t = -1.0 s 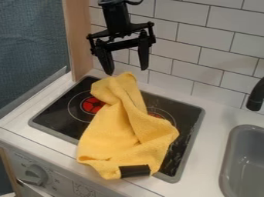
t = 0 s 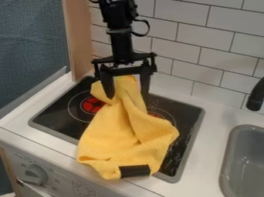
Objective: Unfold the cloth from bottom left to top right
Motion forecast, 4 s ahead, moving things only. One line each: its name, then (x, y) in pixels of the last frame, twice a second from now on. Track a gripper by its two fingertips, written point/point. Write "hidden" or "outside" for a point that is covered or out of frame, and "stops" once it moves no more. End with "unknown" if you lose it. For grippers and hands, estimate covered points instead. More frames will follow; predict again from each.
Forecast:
yellow cloth: (126, 130) (127, 130) (126, 131) (127, 131) (133, 129) (138, 128) (144, 130) (146, 131) (147, 131)
black robot gripper: (111, 98)/(145, 96) (118, 102)/(141, 102) (126, 107)/(134, 106) (132, 107)/(140, 106) (156, 108)/(163, 107) (179, 108)/(187, 108) (188, 116)/(196, 116) (186, 122)/(198, 122) (178, 119)/(204, 120)

